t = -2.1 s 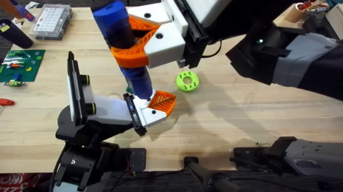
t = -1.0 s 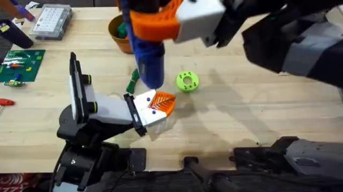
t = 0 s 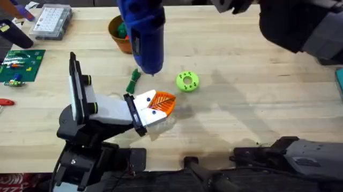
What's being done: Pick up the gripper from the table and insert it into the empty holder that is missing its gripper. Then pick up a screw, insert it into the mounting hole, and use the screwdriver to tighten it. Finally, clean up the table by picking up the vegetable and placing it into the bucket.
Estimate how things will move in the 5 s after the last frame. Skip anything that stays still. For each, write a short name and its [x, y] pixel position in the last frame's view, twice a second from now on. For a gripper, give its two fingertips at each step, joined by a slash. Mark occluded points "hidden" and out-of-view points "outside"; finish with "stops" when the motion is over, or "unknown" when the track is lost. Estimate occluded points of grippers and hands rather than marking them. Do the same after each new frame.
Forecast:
blue electric screwdriver: [143, 14] [143, 29] [134, 41] [130, 46] [130, 47] stops
right gripper: [126, 0]/[114, 0] [129, 14]/[116, 0] [123, 42]/[107, 16] [119, 48]/[106, 25] [118, 49]/[106, 27] [118, 50]/[107, 28] [117, 50]/[108, 28] [120, 49]/[109, 28] stops

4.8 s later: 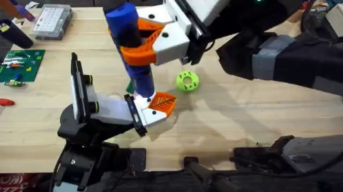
blue electric screwdriver: [131, 48] [131, 49] [129, 52] [132, 51] [149, 22] [165, 12] [166, 13] [169, 6] [175, 21] [220, 23] [233, 40]
right gripper: [121, 49]/[110, 29] [120, 50]/[109, 30] [118, 53]/[109, 33] [122, 52]/[110, 33] [139, 12]/[131, 7] [158, 1]/[150, 0] [157, 2]/[152, 0] [160, 0]/[157, 0] [163, 9]/[163, 4] [199, 15]/[202, 7] [216, 45]/[218, 34]

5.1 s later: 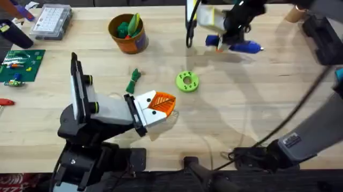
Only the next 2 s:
blue electric screwdriver: [233, 45] [228, 56] stops
left gripper: [176, 97]/[176, 98] [174, 94]/[178, 102] [169, 86]/[182, 111] [159, 78]/[177, 99] [141, 67]/[166, 81]
right gripper: [218, 52]/[219, 41] [212, 64]/[215, 51] [214, 61]/[218, 42] [209, 27]/[214, 8] [212, 4]/[218, 0]

